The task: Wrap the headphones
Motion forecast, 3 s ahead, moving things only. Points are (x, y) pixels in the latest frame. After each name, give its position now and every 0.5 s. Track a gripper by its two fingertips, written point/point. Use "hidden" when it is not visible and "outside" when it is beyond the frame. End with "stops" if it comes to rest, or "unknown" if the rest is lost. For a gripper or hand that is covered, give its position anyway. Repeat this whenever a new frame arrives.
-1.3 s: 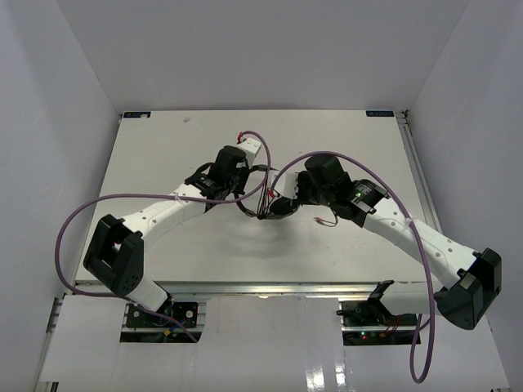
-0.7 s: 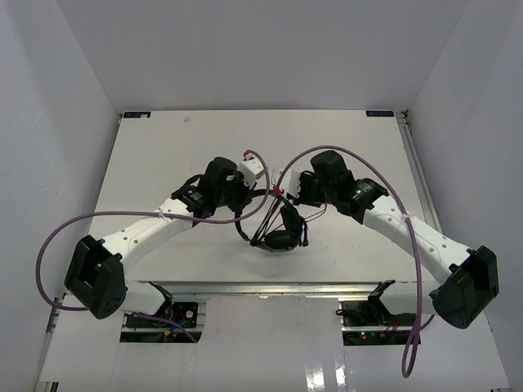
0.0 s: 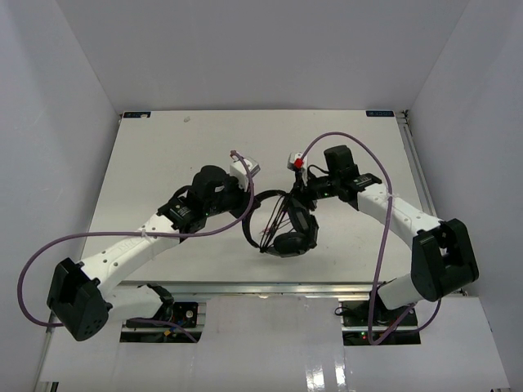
black headphones with cable: (282, 225) (281, 205) (265, 194) (252, 188) (250, 175) stops
robot's left gripper: (259, 202)/(260, 203) (254, 194)/(256, 194) (237, 199)/(238, 198) (224, 203)/(226, 202) (223, 191)/(226, 189) (209, 187)/(234, 178) (213, 193)/(235, 204)
robot's right gripper: (281, 209)/(283, 203) (277, 212)/(278, 208) (271, 214)/(272, 212) (272, 213)/(272, 211) (290, 208)/(293, 202) (311, 206)/(324, 189) (341, 197)/(366, 187)

